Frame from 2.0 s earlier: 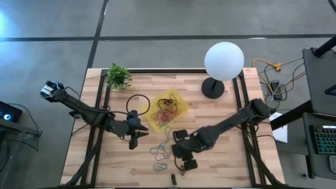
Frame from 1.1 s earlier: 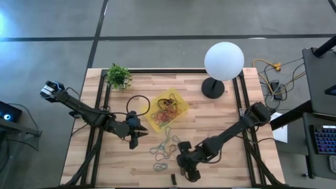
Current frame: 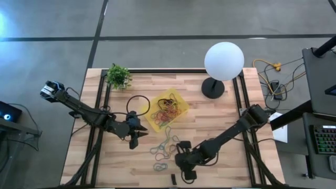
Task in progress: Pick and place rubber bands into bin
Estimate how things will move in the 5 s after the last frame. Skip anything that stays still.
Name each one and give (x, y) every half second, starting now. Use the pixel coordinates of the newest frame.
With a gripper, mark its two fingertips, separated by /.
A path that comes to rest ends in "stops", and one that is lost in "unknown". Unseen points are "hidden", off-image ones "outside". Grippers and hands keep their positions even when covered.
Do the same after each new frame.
yellow rubber band: (176, 152) (171, 140) (168, 114) stops
robot's left gripper: (147, 130)/(148, 133) (148, 130)/(148, 133) (148, 130)/(149, 133) (148, 130)/(149, 133) (149, 145)/(148, 148) (155, 145)/(155, 148) (158, 145)/(158, 148) (159, 144)/(159, 147) (159, 145)/(159, 148) stops
robot's right gripper: (180, 163)/(180, 163) (170, 126)/(170, 126) (170, 102)/(170, 102) (168, 106)/(170, 102) (172, 131)/(172, 124) (184, 147)/(184, 141) (194, 159)/(195, 152) (196, 163)/(198, 156) stops

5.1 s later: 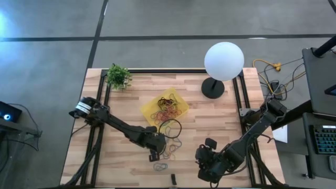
teal rubber band: (159, 151) (159, 146) (160, 123) (161, 117) stops
robot's left gripper: (159, 147)/(159, 147) (162, 142)/(162, 142) (161, 117)/(161, 117) (156, 109)/(156, 110) (157, 118)/(157, 122) (150, 132)/(150, 137) (145, 136)/(146, 141) stops
robot's right gripper: (196, 161)/(197, 156) (196, 160)/(198, 155) (196, 159)/(197, 155) (195, 159)/(197, 155) (189, 148)/(191, 145) (183, 141)/(184, 137) (180, 145)/(180, 138) (176, 142)/(177, 135) (175, 144)/(175, 138) (178, 141)/(178, 141) (177, 137)/(177, 137)

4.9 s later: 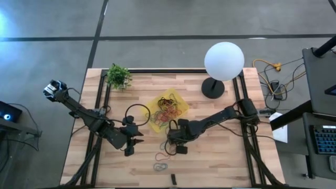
green rubber band: hidden (171, 135) (168, 126) (164, 117) (161, 112) (159, 114) (157, 115) (154, 116) stops
robot's left gripper: (143, 136)/(144, 140) (144, 135)/(144, 139) (144, 134)/(144, 138) (144, 134)/(144, 138) (144, 133)/(145, 137) (144, 133)/(144, 137) (148, 140)/(148, 144) (150, 148)/(149, 152) (163, 152)/(161, 156) (166, 147)/(164, 151) (170, 150)/(168, 153)
robot's right gripper: (178, 138)/(178, 138) (176, 132)/(176, 132) (170, 119)/(170, 119) (168, 97)/(168, 97) (168, 96)/(169, 95) (167, 103)/(169, 97) (175, 127)/(176, 120) (184, 149)/(184, 143) (191, 159)/(191, 152) (195, 164)/(196, 158) (194, 163)/(196, 156)

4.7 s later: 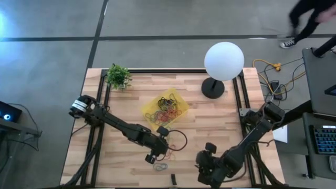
robot's left gripper: (167, 148)/(165, 152) (170, 151)/(168, 155) (169, 148)/(167, 152) (169, 150)/(167, 154) (167, 151)/(166, 154) (166, 152)/(166, 153) (173, 151)/(173, 151) (177, 138)/(177, 138) (168, 110)/(168, 110) (161, 107)/(161, 107) (161, 106)/(162, 111)
robot's right gripper: (195, 165)/(197, 158) (194, 163)/(196, 157) (194, 163)/(197, 157) (195, 162)/(197, 156) (195, 161)/(198, 155) (195, 161)/(198, 155) (195, 161)/(198, 155) (196, 160)/(199, 154) (195, 158)/(198, 152) (195, 157)/(198, 152) (191, 151)/(194, 145)

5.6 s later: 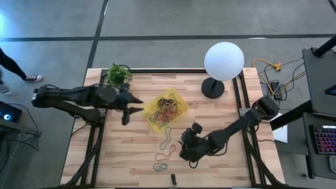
robot's left gripper: (145, 104)/(145, 109) (134, 107)/(134, 111) (135, 115)/(135, 119) (139, 121)/(138, 125) (140, 124)/(139, 128) (138, 129)/(136, 133) (137, 130)/(136, 134) (138, 129)/(136, 134) (138, 129)/(136, 134) (139, 129)/(137, 133) (140, 130)/(139, 135)
robot's right gripper: (179, 140)/(182, 135) (181, 154)/(181, 147) (172, 150)/(172, 144) (175, 146)/(176, 141) (173, 148)/(173, 143) (173, 155)/(173, 151) (180, 158)/(179, 155) (183, 159)/(183, 159) (179, 150)/(179, 150) (177, 138)/(177, 138) (177, 153)/(177, 149)

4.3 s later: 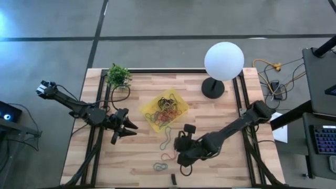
robot's left gripper: (138, 129)/(137, 133) (140, 130)/(138, 134) (142, 131)/(141, 136) (142, 133)/(140, 138) (142, 133)/(140, 138) (142, 133)/(140, 138) (141, 134)/(140, 138) (141, 136)/(139, 140) stops
robot's right gripper: (177, 141)/(177, 141) (176, 148)/(176, 147) (177, 155)/(176, 148) (177, 153)/(176, 144) (180, 154)/(178, 145) (179, 157)/(177, 149) (180, 163)/(179, 156) (180, 163)/(179, 155) (180, 162)/(180, 158) (180, 160)/(180, 160) (175, 155)/(175, 155)

